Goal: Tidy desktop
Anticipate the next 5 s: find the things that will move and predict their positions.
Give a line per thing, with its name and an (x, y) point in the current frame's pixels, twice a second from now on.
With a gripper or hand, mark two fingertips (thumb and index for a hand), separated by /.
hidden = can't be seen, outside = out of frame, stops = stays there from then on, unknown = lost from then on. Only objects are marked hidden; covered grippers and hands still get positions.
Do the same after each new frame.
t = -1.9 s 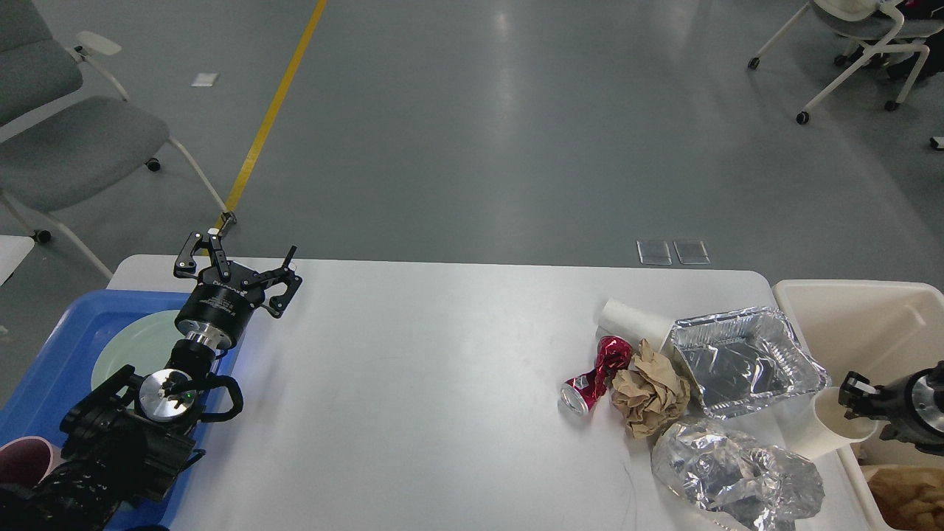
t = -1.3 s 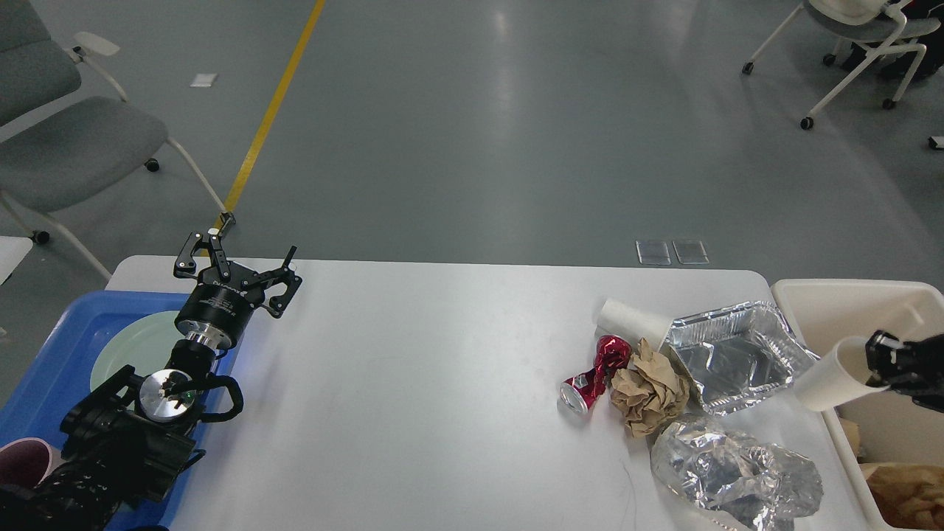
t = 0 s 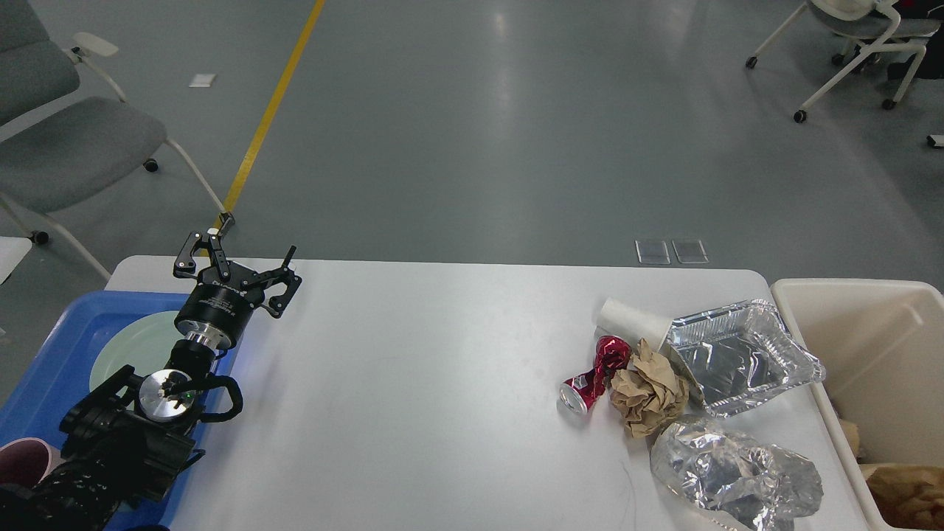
crumpled aluminum foil: (736, 472) (736, 472) (736, 472) (736, 472) (736, 472) (736, 472) (740, 477) (761, 488) (812, 322) (854, 308) (891, 348)
robot's right gripper: outside (931, 366)/outside (785, 213)/(855, 239) (715, 202)/(801, 212) (797, 390)/(870, 425) (764, 485)/(832, 526) (792, 521)/outside outside (866, 395)/(866, 395) (878, 160)/(878, 160) outside

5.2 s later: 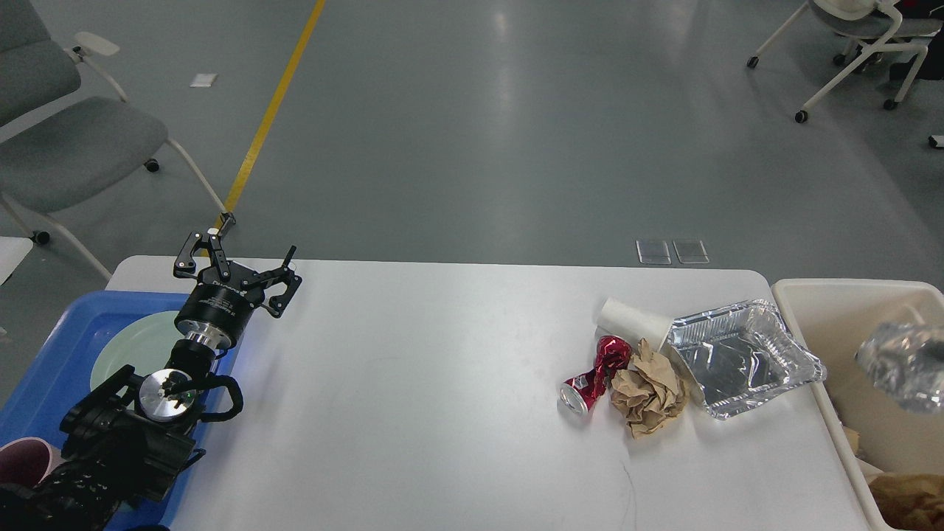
crumpled aluminum foil: (906, 364) (876, 431) (866, 432) stops
aluminum foil tray: (745, 357) (745, 357) (745, 357) (745, 357) (745, 357) (745, 357) (745, 358) (753, 367) (760, 364) (820, 242) (875, 132)
robot's right gripper: outside (917, 292)/outside (754, 159)/(818, 191) (693, 173)/(767, 202) (751, 306)/(809, 342) (762, 358)/(812, 399) (761, 370)/(806, 410) (789, 397)/(794, 402) (799, 389)/(799, 389) (854, 290)/(854, 290) (910, 140)/(910, 140)

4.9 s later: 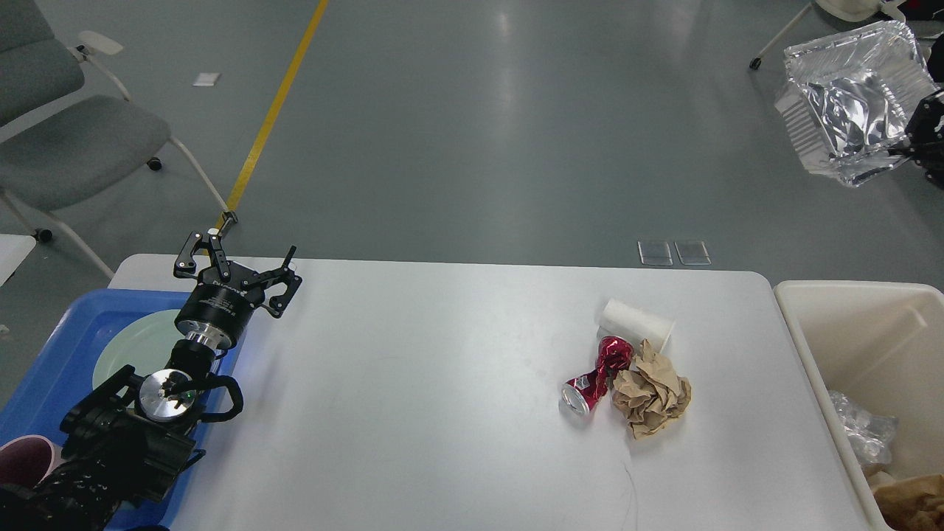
aluminum foil tray: (858, 102) (923, 221) (885, 338) (861, 412) stops
crumpled brown paper: (651, 391) (651, 391) (651, 391) (651, 391) (651, 391) (651, 391) (651, 391) (651, 391) (661, 386) (659, 394) (697, 381)
robot's right gripper: (893, 144)/(893, 144) outside outside (809, 204)/(854, 248) (665, 242)/(732, 271) (674, 290)/(739, 318) (639, 347)/(698, 369) (619, 377)/(675, 398) (630, 372)/(682, 395) (649, 408)/(649, 408) (678, 401)/(678, 401)

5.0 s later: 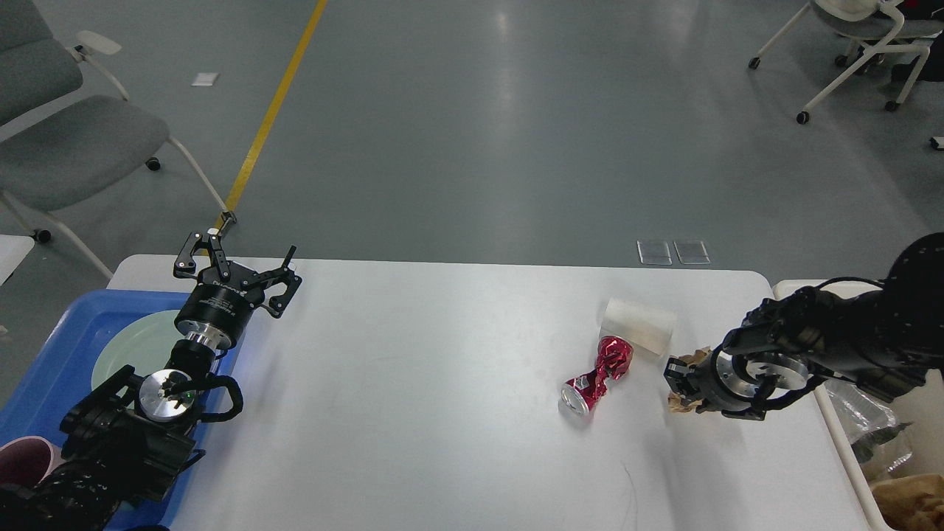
crumpled brown paper: (698, 381) (731, 258) (845, 183) (918, 294) (901, 425) (882, 457) stops
robot's right gripper: (679, 401)/(679, 401) (723, 293)/(723, 293) (760, 138)/(760, 138) outside (908, 345)/outside (782, 208)/(842, 240) (634, 194)/(708, 210) (592, 321)/(651, 339) (569, 347)/(622, 367) (567, 365)/(610, 383) (592, 388)/(592, 388)

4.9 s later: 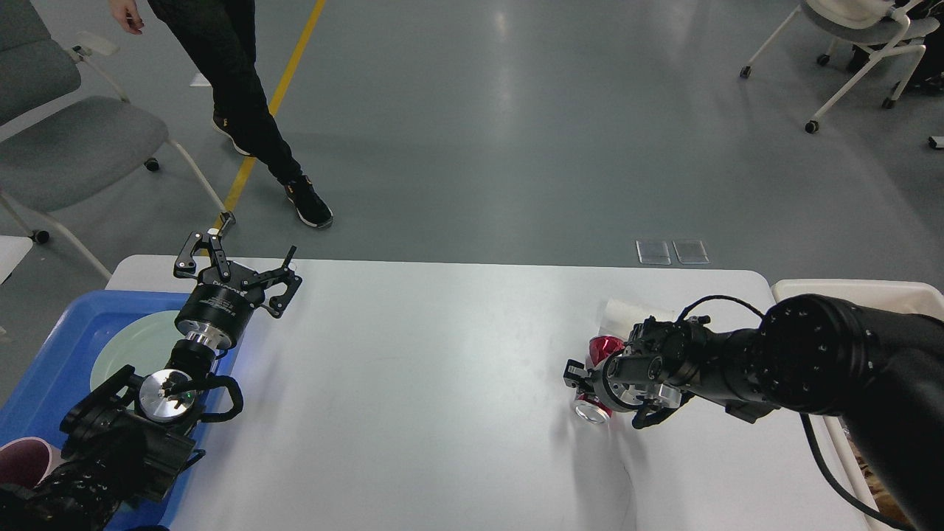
crushed red can: (599, 379) (603, 347) (689, 233) (907, 274) (888, 444) (887, 435) stops
white paper cup: (639, 326) (639, 326) (639, 326) (639, 326) (640, 351) stops
hand on the left: (142, 25)/(139, 34) (287, 76)/(284, 87) (413, 142)/(406, 158) (631, 259)/(622, 286) (644, 293)/(633, 321) (659, 176)/(649, 186) (667, 125)/(656, 134) (669, 95)/(657, 104) (679, 89)/(667, 98) (695, 96)/(680, 105) (703, 120)/(691, 128)
hand on the right: outside outside (484, 44)/(496, 55) outside outside outside (838, 196)/(844, 204) outside outside outside outside
robot's right gripper: (593, 387)/(593, 387) (596, 375)/(596, 375) (655, 165)/(655, 165) (891, 250)/(899, 259) outside (860, 251)/(899, 304) (686, 172)/(750, 202) (663, 247)/(724, 269) (646, 303)/(692, 338) (662, 313)/(702, 352) (660, 313)/(690, 359)

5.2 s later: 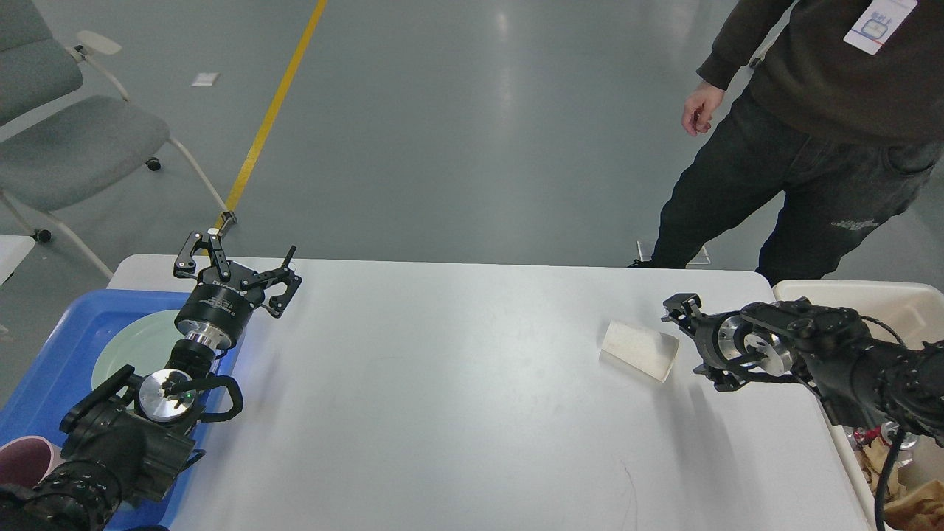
hand on the left: (706, 128)/(695, 136) (699, 124)/(689, 131) (680, 130)/(668, 137) (669, 135)/(658, 142) (677, 136)/(665, 144) (685, 131)/(672, 139) (688, 131)/(675, 140) (689, 129)/(676, 138) (690, 120)/(676, 128) (705, 108)/(691, 115) (720, 96)/(708, 102)
hand on the right: outside outside (848, 152)/(863, 153) (871, 198)/(881, 204) (856, 209)/(865, 216) (853, 214)/(862, 221) (855, 212)/(864, 221) (854, 210)/(863, 219) (853, 208)/(861, 217) outside (771, 212)/(782, 221)
robot's right gripper: (669, 313)/(697, 360) (677, 310)/(702, 357) (672, 318)/(686, 348) (677, 336)/(683, 347) (681, 339)/(684, 346) (696, 341)/(696, 341) (721, 271)/(742, 287) (663, 171)/(729, 195) (609, 207)/(681, 202) (633, 330)/(684, 296) (634, 372)/(669, 326)

